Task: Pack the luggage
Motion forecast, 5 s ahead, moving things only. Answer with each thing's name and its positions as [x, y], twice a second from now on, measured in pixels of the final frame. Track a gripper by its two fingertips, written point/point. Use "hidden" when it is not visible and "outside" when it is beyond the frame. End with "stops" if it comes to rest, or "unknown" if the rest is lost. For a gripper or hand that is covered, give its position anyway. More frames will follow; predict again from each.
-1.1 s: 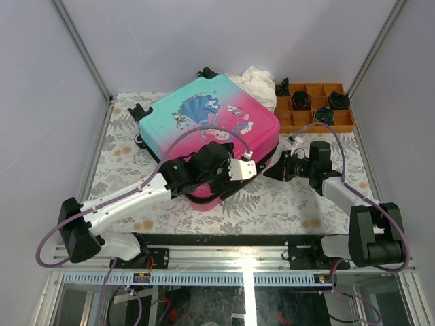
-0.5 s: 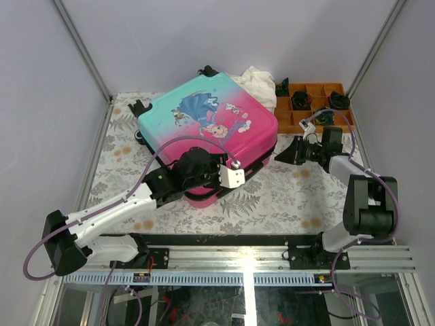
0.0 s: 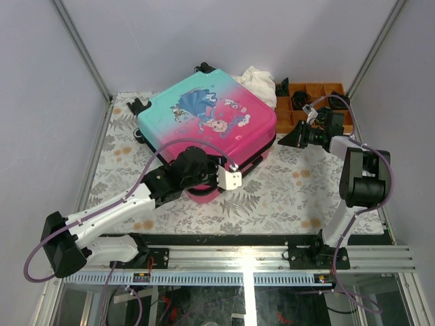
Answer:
pink and teal suitcase: [207, 133] [207, 133] [207, 133] [207, 133] [207, 133] [207, 132] [205, 135] [204, 138] [202, 142] stops
robot's left gripper: [220, 159]/[221, 171] [247, 181]/[245, 204] [253, 182]/[261, 202] [243, 166]/[254, 182] [245, 170]/[254, 184] [246, 171]/[250, 175] [232, 189]/[232, 191] [219, 203]/[218, 205] [217, 203]/[217, 206] [218, 196]/[216, 212] [233, 181]/[227, 209]
robot's right gripper: [280, 142]/[280, 142] [278, 141]/[278, 141] [278, 141]/[278, 141] [278, 141]/[278, 141] [278, 140]/[278, 140] [278, 139]/[278, 139] [275, 152]/[275, 152] [271, 170]/[271, 169] [265, 158]/[266, 158] [266, 152]/[267, 152] [271, 138]/[278, 135]

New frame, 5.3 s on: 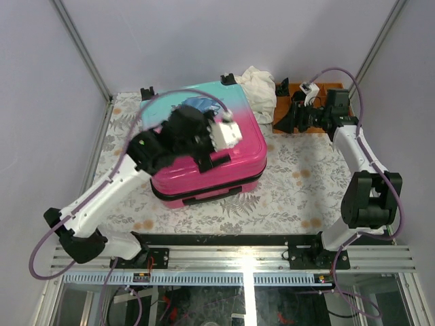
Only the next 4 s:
pink and teal suitcase: [203, 143] [203, 143] [193, 148] [198, 152] [223, 151] [230, 150] stops
robot's left gripper: [210, 132]/[220, 161] [129, 112]/[153, 113] [130, 125]/[146, 118] [146, 131]/[165, 128] [178, 127]/[197, 125] [177, 130]/[197, 130] [163, 125]/[184, 128] [132, 121]/[158, 123] [130, 151]/[156, 152]
robot's right gripper: [274, 127]/[283, 124] [264, 130]/[274, 128] [251, 144]/[261, 138] [250, 164]/[259, 157] [281, 156]/[291, 152] [283, 137]/[295, 133] [293, 121]/[308, 117] [302, 129]/[320, 120] [284, 162]/[300, 154]

